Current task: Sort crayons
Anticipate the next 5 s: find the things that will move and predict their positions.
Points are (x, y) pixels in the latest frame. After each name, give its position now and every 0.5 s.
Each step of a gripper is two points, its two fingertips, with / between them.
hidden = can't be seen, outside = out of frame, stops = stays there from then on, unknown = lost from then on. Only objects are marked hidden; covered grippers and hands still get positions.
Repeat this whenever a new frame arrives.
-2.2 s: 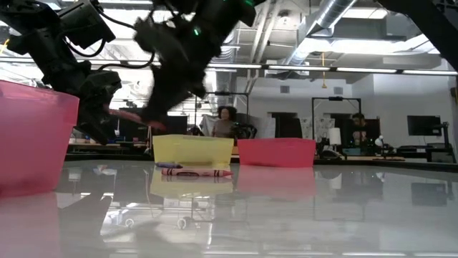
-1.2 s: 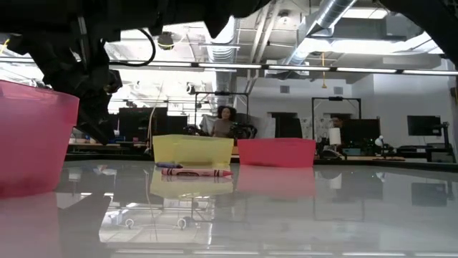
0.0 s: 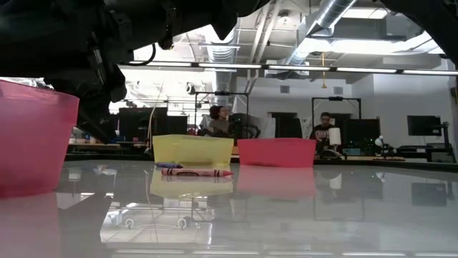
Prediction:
red crayon: (196, 173) (196, 173) (196, 173) (196, 173) (196, 174) (189, 176) (180, 179) (176, 181) (177, 182) (183, 179) (195, 152)
robot's right gripper: outside outside (196, 68)/(201, 77) (187, 107)/(195, 112) (194, 148)/(201, 149) (202, 152)/(202, 152) (186, 108)/(189, 112) (170, 132)/(183, 137) (195, 163)/(205, 162) (203, 164)/(204, 164) (209, 124)/(209, 125)

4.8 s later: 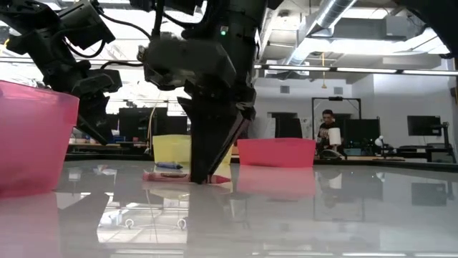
red crayon: (186, 178) (216, 120) (266, 98) (275, 128) hidden hidden hidden hidden hidden hidden hidden
blue crayon: (169, 166) (169, 166) (169, 166) (169, 166) (169, 166) (169, 166) (169, 166) (169, 166) (169, 166) (169, 166) (142, 166)
robot's right gripper: (202, 148)/(203, 148) (230, 92)/(230, 92) (279, 91)/(279, 91) (275, 126)/(275, 126) (275, 132)/(278, 132) (230, 84)/(235, 87) (196, 82)/(202, 85) (177, 114)/(184, 116) (168, 127)/(176, 129) (169, 132)/(177, 134) (172, 146)/(180, 148)

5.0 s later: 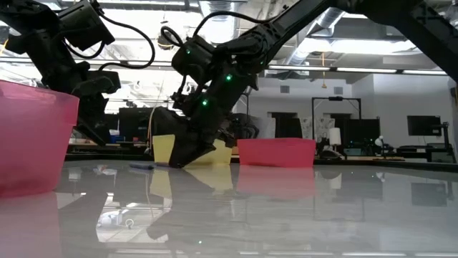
blue crayon: (142, 166) (117, 167) (104, 167) (96, 168) (94, 168) (94, 168) (94, 168) (94, 168) (94, 168) (94, 168) (90, 168)
purple crayon: (167, 165) (171, 164) (165, 129) (169, 109) (184, 112) (189, 121) (192, 133) hidden hidden hidden hidden
robot's left gripper: (104, 144)/(109, 142) (104, 145)/(109, 142) (103, 145)/(109, 142) (103, 145)/(110, 141) (106, 143)/(113, 140) (107, 143)/(113, 139) (107, 143)/(113, 139) (118, 135)/(115, 132) (128, 126)/(116, 125) (122, 147)/(108, 147) (91, 179)/(72, 183)
robot's right gripper: (172, 146)/(180, 148) (183, 155)/(183, 155) (173, 108)/(173, 108) (187, 89)/(187, 89) (197, 97)/(197, 97) (197, 99)/(197, 99) (204, 115)/(206, 116) (201, 97)/(208, 101) (208, 82)/(213, 86) (211, 85)/(217, 88) (212, 85)/(217, 89)

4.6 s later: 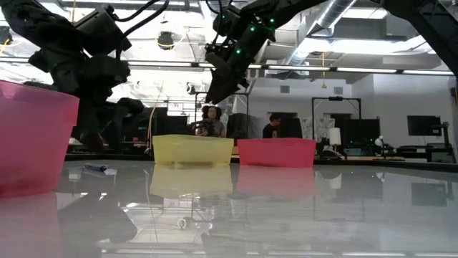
blue crayon: (94, 168) (89, 168) (89, 168) (122, 153) (173, 133) (240, 150) (307, 166) stops
robot's left gripper: (118, 151)/(103, 151) (96, 178)/(78, 182) (78, 182)/(76, 183) (130, 156)/(130, 156) (181, 111)/(181, 111) (215, 52)/(215, 52) outside outside outside outside (174, 12)/(174, 12)
robot's right gripper: (212, 85)/(217, 88) (212, 85)/(217, 89) (219, 77)/(223, 81) (248, 7)/(252, 15) outside outside outside/(282, 1) (316, 66)/(318, 69) (305, 119)/(307, 121) (307, 139)/(309, 140) (308, 174)/(309, 174)

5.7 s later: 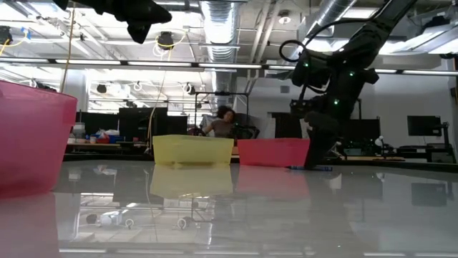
blue crayon: (309, 168) (299, 119) hidden hidden hidden hidden hidden hidden hidden hidden hidden
robot's left gripper: (173, 19)/(173, 19) (173, 19)/(173, 19) (173, 19)/(173, 19) (169, 26)/(169, 26) (167, 31)/(167, 31) (164, 36)/(164, 36) outside outside outside outside outside
robot's right gripper: (315, 180)/(315, 180) (304, 112)/(304, 112) (406, 35)/(406, 35) outside outside outside outside outside outside outside (405, 2)/(391, 16)

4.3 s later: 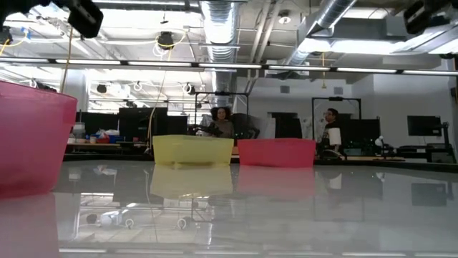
robot's left gripper: outside outside (85, 1)/(85, 1) (95, 20)/(95, 20) (95, 39)/(95, 39) (91, 60)/(91, 60) stops
robot's right gripper: outside outside/(391, 8) (404, 11)/(389, 24) (401, 22)/(387, 34) (401, 39)/(387, 49) (403, 52)/(389, 62) stops

